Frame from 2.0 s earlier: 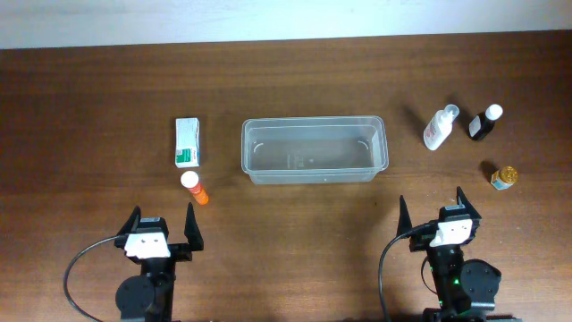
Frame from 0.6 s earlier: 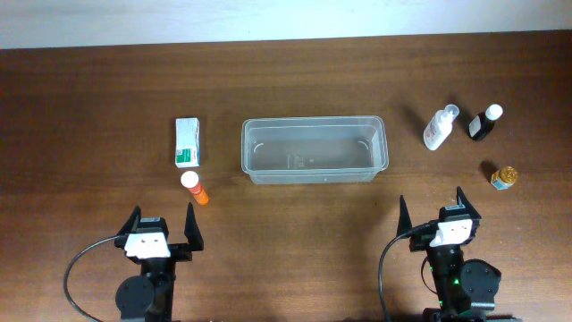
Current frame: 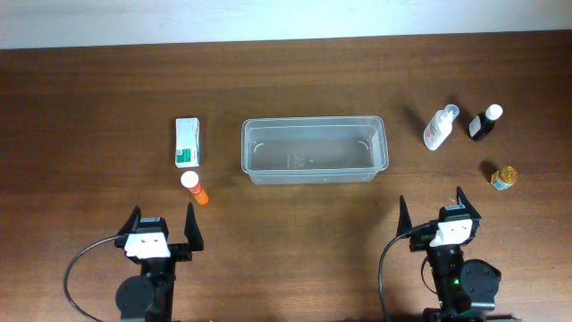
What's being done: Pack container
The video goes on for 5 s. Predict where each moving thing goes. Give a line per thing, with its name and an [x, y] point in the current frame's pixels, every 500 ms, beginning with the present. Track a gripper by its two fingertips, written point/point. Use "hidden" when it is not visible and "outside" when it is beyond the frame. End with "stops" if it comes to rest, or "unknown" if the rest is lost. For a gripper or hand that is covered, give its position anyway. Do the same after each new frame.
white spray bottle: [440, 128] [440, 128] [440, 128] [440, 128] [440, 128] [440, 128] [440, 128] [440, 128] [440, 128] [444, 124] [449, 120]
robot's right gripper: [403, 198]/[451, 191] [403, 198]/[451, 191] [408, 192]/[458, 185] [426, 173]/[484, 164] [458, 95]/[512, 94] [434, 107]/[478, 108] [424, 117]/[464, 119] [421, 119]/[458, 121] [422, 123]/[450, 125] [431, 121]/[443, 122] [434, 127]/[443, 128]

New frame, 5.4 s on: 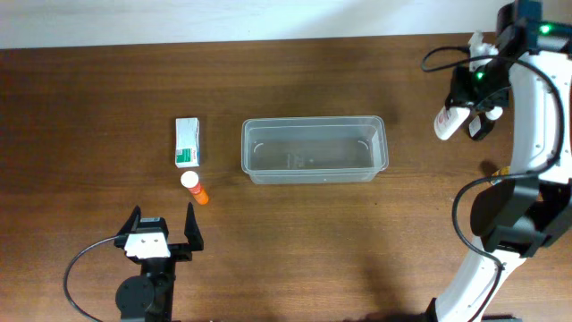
white spray bottle: [452, 116] [412, 119] [382, 121] [371, 125] [369, 131] [367, 135] [366, 138] stops
robot's right gripper: [447, 103]/[456, 105] [402, 106]/[412, 107] [366, 100]/[376, 99] [360, 117]/[370, 118] [360, 124]/[369, 124] [359, 127]/[368, 127] [358, 131]/[367, 131] [357, 131]/[366, 132] [357, 131]/[366, 131] [357, 129]/[374, 130] [380, 87]/[418, 86]

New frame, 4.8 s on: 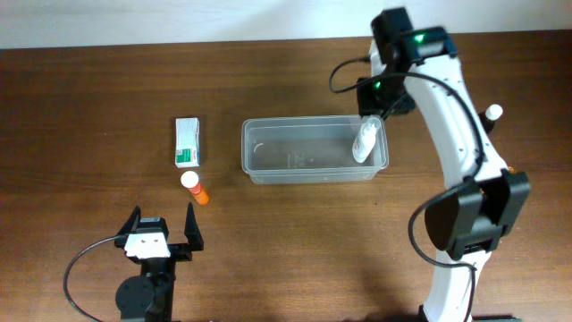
dark bottle with white cap: [484, 123] [484, 123] [484, 123] [484, 123] [484, 123] [484, 123] [484, 123] [488, 123] [490, 123] [492, 93] [488, 59]
robot's right gripper: [361, 112]/[381, 112] [470, 74]/[525, 84] [512, 117]/[554, 143] [492, 101]/[530, 117] [495, 96]/[536, 106] [480, 104]/[518, 109] [475, 118]/[505, 121] [483, 119]/[498, 120] [484, 121]/[491, 121] [487, 109]/[494, 111] [488, 48]/[496, 49]

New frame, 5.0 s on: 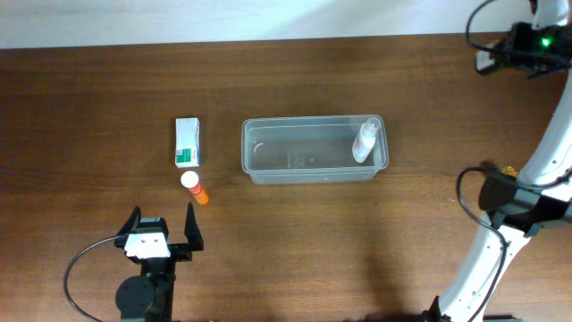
dark bottle with white cap: [493, 57] [415, 88] [354, 115] [348, 128] [342, 140] [346, 141] [344, 142] stops
robot's right gripper: [491, 50]/[499, 52] [409, 64]/[418, 63] [344, 110]/[352, 108] [335, 128]/[342, 127] [335, 139]/[342, 139] [341, 139]/[349, 139] [339, 139]/[352, 139] [338, 139]/[351, 139] [338, 115]/[351, 114] [381, 79]/[412, 77] [468, 104]/[523, 112]

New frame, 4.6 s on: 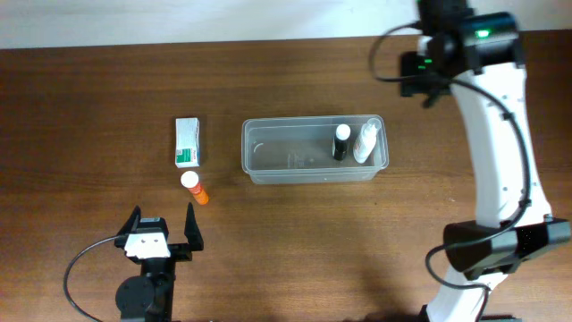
robot's right gripper: [413, 84]/[449, 83] [485, 106]/[538, 121] [525, 133]/[565, 164] [496, 144]/[529, 174] [494, 154]/[528, 181] [487, 161]/[520, 188] [485, 161]/[518, 188] [484, 162]/[516, 188] [484, 161]/[517, 186] [484, 162]/[516, 187] [481, 166]/[513, 191]

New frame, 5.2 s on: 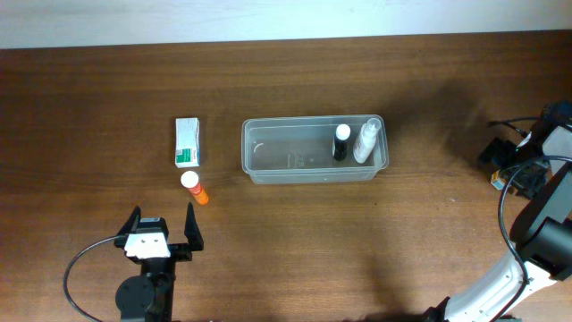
small jar with gold lid: [504, 178] [504, 178] [503, 178] [502, 178] [500, 178] [498, 177] [488, 161] [471, 123] [385, 124] [347, 131] [337, 136]
robot's right gripper: [480, 166]/[513, 191] [485, 169]/[508, 187] [487, 171]/[506, 185] [488, 171]/[505, 184] [491, 172]/[503, 182] [491, 172]/[502, 181] [489, 158]/[499, 167] [459, 118]/[471, 125] [371, 124]/[385, 124] [335, 133]/[350, 130] [325, 140]/[339, 137]

